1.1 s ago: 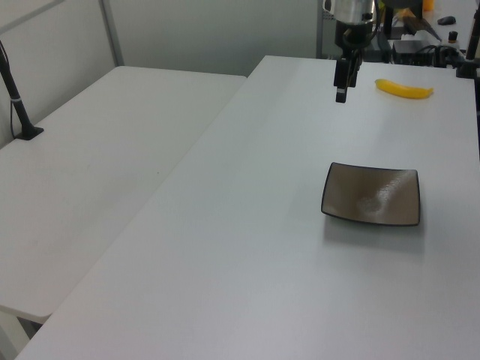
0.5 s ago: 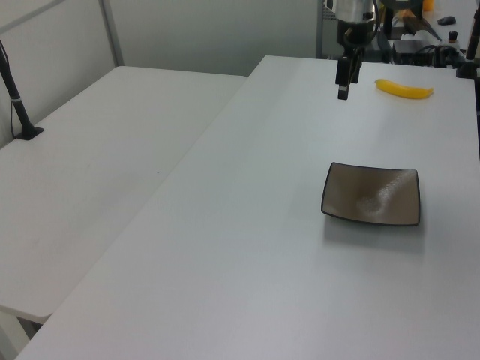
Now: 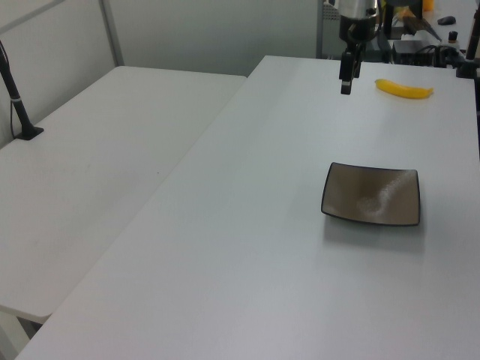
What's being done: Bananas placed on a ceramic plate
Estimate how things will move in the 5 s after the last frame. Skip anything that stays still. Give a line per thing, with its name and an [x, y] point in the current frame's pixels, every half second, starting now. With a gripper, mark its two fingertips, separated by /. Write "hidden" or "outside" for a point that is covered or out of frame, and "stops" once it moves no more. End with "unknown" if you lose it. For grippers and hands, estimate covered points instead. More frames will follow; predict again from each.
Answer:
yellow banana: [403, 90] [403, 90] [403, 90] [403, 90] [403, 90] [403, 90] [403, 90] [402, 90] [392, 92] [378, 95] [365, 103]
gripper: [354, 79]/[346, 94] [368, 58]/[361, 74] [384, 39]/[376, 55] [394, 42]/[387, 60] [409, 47]/[402, 66] [414, 65]/[408, 83] [411, 83]/[405, 100] [409, 91]/[407, 97] [395, 94]/[393, 100] [387, 95]/[385, 100] [370, 105]/[367, 109]

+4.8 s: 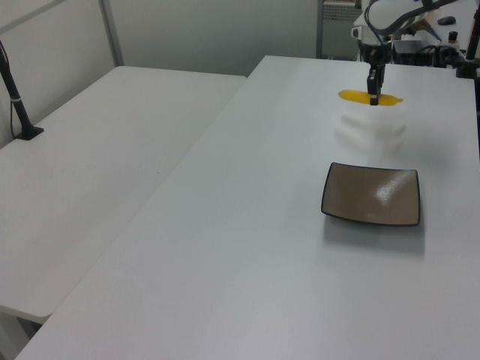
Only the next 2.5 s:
yellow banana: [370, 98] [354, 113] [350, 136] [358, 166] [360, 195] [361, 195]
gripper: [377, 101]/[375, 105] [361, 115]/[359, 119] [358, 139]/[357, 144] [373, 148]/[373, 155] [370, 135]/[370, 150] [349, 116]/[344, 133]

